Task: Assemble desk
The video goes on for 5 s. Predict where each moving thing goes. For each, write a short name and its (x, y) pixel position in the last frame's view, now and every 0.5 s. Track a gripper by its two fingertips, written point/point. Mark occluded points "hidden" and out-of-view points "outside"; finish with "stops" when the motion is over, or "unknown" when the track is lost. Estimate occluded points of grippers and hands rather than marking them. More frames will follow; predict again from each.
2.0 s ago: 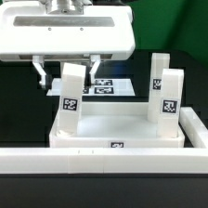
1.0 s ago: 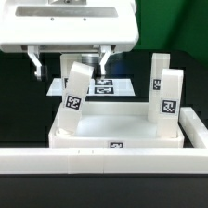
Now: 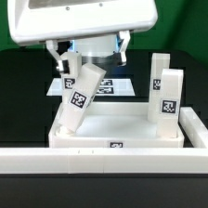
white desk leg: (81, 99) (82, 99) (82, 99) (82, 99) (82, 99) (82, 99) (82, 99) (82, 99) (78, 99) (73, 99) (67, 99)
gripper: (67, 73)/(112, 68) (80, 75)/(124, 65) (77, 71)/(122, 62) (72, 69)/(117, 60) (72, 64)/(117, 58) (73, 66)/(117, 60) (72, 74)/(116, 68) (70, 82)/(113, 75) (68, 83)/(102, 78) (64, 77)/(87, 73) (55, 74)/(76, 70)

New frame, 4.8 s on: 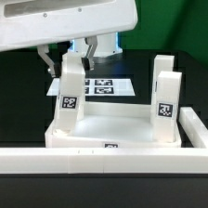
white desk leg: (70, 99) (63, 99) (62, 99) (61, 99) (62, 99) (62, 99) (64, 100) (66, 100) (66, 100) (67, 100) (71, 101)
white desk top with attached legs: (115, 127) (115, 126) (115, 126) (115, 126) (116, 126) (118, 126) (123, 127) (127, 129) (127, 129) (128, 129) (130, 130)
gripper: (59, 75)/(81, 71) (49, 74)/(69, 69) (49, 73)/(69, 69) (48, 73)/(68, 70) (48, 74)/(68, 70) (48, 74)/(69, 70) (52, 73)/(71, 70) (56, 73)/(73, 71) (57, 73)/(73, 70) (57, 73)/(74, 70) (59, 73)/(74, 71)

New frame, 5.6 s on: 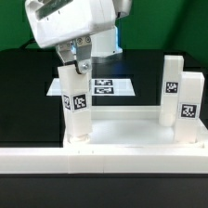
gripper: (74, 74)/(82, 73) (66, 75)/(93, 72) (61, 78)/(101, 71) (59, 83)/(102, 74) (57, 87)/(96, 77) (66, 84)/(85, 80) (64, 85)/(84, 81) (63, 85)/(81, 83) (65, 85)/(80, 84) (55, 86)/(91, 83) (51, 87)/(95, 82)

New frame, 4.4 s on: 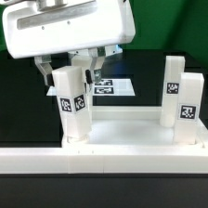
white desk leg: (72, 103) (72, 103) (72, 103) (78, 104) (76, 104) (74, 104) (72, 104) (72, 104) (71, 104) (73, 104) (76, 105)
gripper: (56, 85)/(89, 83) (51, 87)/(94, 82) (53, 88)/(95, 82) (64, 87)/(82, 84) (64, 86)/(84, 84) (65, 86)/(83, 85) (67, 85)/(82, 85) (56, 86)/(94, 85) (54, 89)/(98, 84) (51, 90)/(91, 84) (60, 89)/(83, 85)

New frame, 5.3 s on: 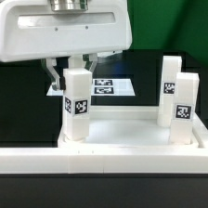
white desk leg: (77, 105) (75, 105) (73, 105) (73, 105) (72, 105) (72, 105) (75, 105) stops
white desk top with attached legs: (127, 130) (130, 129) (131, 127) (127, 129) (126, 130) (126, 130) (126, 130) (128, 129) (131, 129) (130, 129) (128, 129)
gripper: (63, 89)/(81, 86) (63, 89)/(83, 87) (67, 88)/(85, 88) (63, 88)/(90, 88) (57, 90)/(101, 86) (54, 91)/(96, 86) (59, 92)/(89, 87) (66, 91)/(83, 88) (66, 91)/(86, 89) (67, 90)/(84, 90) (65, 89)/(87, 90)

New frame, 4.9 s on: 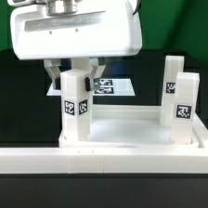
gripper: (68, 89)/(84, 90) (56, 90)/(97, 89) (56, 92)/(99, 88) (56, 92)/(95, 87) (67, 91)/(85, 89) (66, 90)/(86, 89) (73, 90)/(89, 92) (68, 90)/(95, 92) (55, 90)/(98, 90) (54, 91)/(97, 89) (65, 91)/(84, 90)

